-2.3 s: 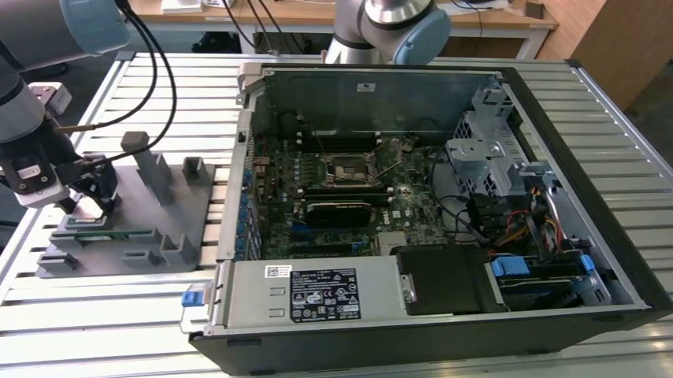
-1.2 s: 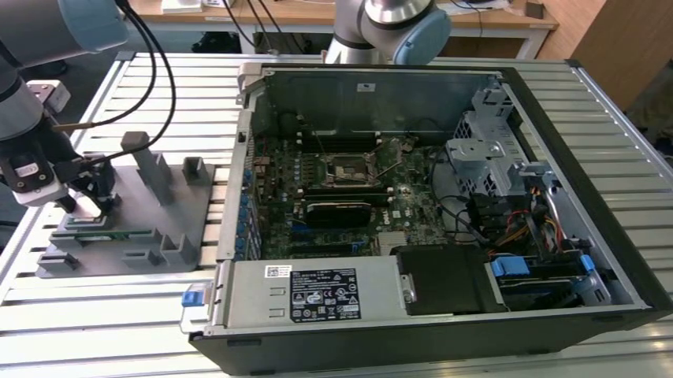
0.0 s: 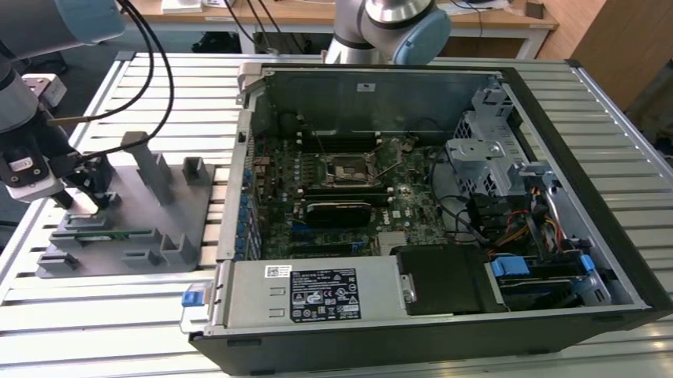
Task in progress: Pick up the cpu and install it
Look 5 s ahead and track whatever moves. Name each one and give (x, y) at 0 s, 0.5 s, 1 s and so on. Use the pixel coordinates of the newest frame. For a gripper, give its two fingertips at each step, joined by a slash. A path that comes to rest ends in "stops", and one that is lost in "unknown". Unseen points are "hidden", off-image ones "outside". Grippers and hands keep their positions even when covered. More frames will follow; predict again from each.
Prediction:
silver square CPU: (83, 206) (83, 206) (83, 205) (82, 203) (80, 202) (79, 201) (78, 199) (76, 197) stops
gripper: (105, 211)/(76, 212) (105, 211)/(76, 212) (105, 210)/(75, 211) (104, 209)/(74, 210) (104, 208)/(73, 209) (103, 207)/(72, 208) (102, 205)/(71, 206) (100, 203)/(69, 204) stops

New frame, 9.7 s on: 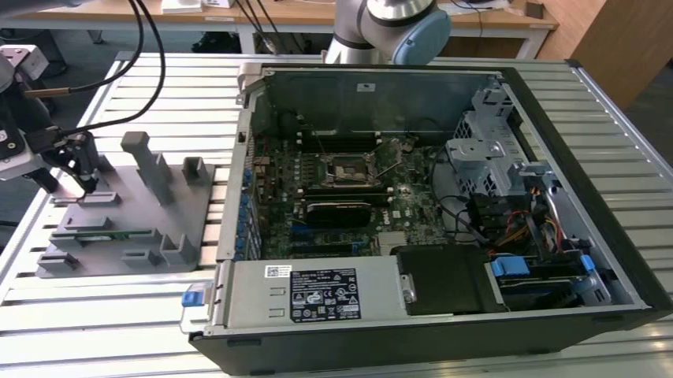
silver square CPU: (68, 188) (68, 187) (67, 187) (67, 186) (66, 186) (65, 185) (64, 184) (62, 182) (61, 181) stops
gripper: (93, 195)/(62, 196) (93, 194)/(61, 195) (92, 194)/(60, 195) (92, 193)/(60, 194) (92, 193)/(60, 194) (91, 192)/(59, 193) (90, 191)/(57, 192) (88, 189)/(56, 190) (86, 187)/(54, 187) stops

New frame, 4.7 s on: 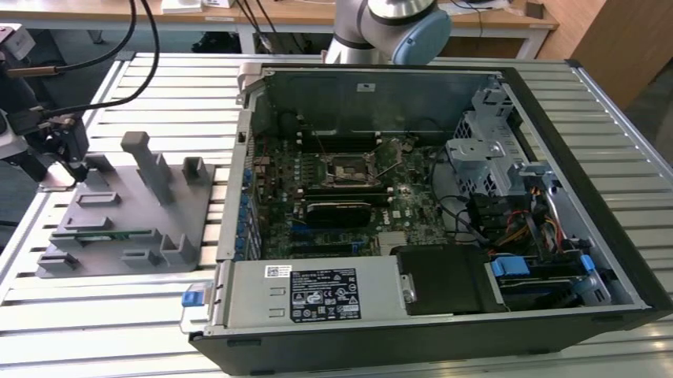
silver square CPU: (59, 178) (57, 178) (55, 176) (53, 174) (50, 170) (44, 165) (39, 159) (33, 153) (27, 147) (22, 141) (16, 134)
gripper: (84, 184)/(51, 185) (83, 183)/(50, 184) (82, 182)/(49, 183) (81, 179)/(47, 180) (77, 175)/(43, 176) (73, 170)/(38, 171) (69, 165)/(33, 166) (65, 159)/(28, 160) (60, 154)/(23, 155) (55, 148)/(18, 149) (51, 142)/(13, 143)

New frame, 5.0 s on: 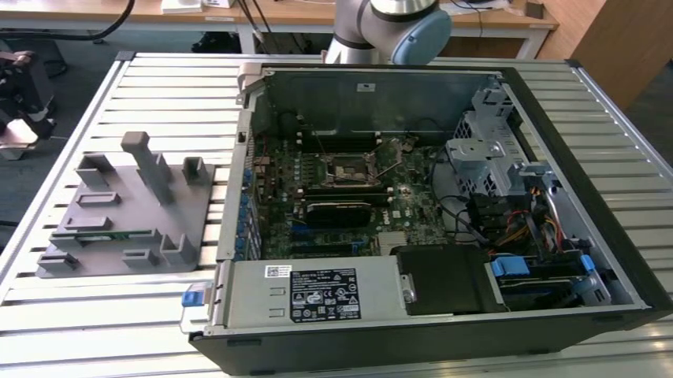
silver square CPU: (16, 134) (10, 128) (8, 123) (14, 123) (20, 123) (27, 123) (34, 123) (41, 123) (48, 123) (55, 123) (62, 123)
gripper: (51, 142)/(13, 143) (45, 135)/(6, 136) (44, 132)/(5, 133) (50, 132)/(11, 133) (56, 132)/(17, 133) (63, 132)/(23, 133) (69, 132)/(30, 133) (76, 132)/(37, 132) (82, 132)/(43, 132) (89, 132)/(50, 132) (95, 132)/(56, 132)

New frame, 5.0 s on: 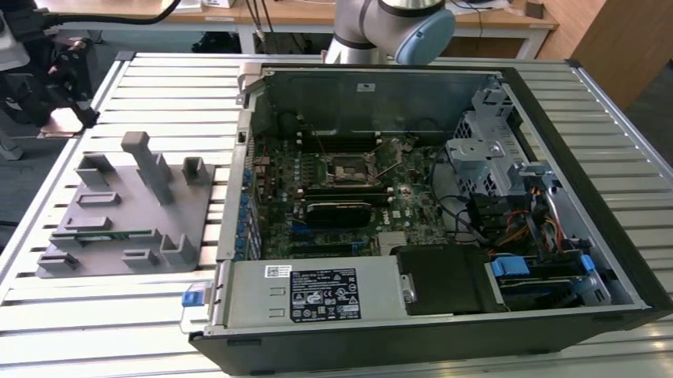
silver square CPU: (62, 123) (71, 123) (80, 123) (90, 123) (101, 123) (111, 123) (120, 122) (126, 120) (123, 114) (120, 109) (121, 108)
gripper: (95, 132)/(56, 132) (103, 132)/(65, 132) (112, 131)/(73, 131) (121, 131)/(82, 131) (131, 131)/(92, 131) (141, 131)/(102, 130) (149, 131)/(111, 130) (154, 130)/(116, 128) (151, 121)/(111, 120) stops

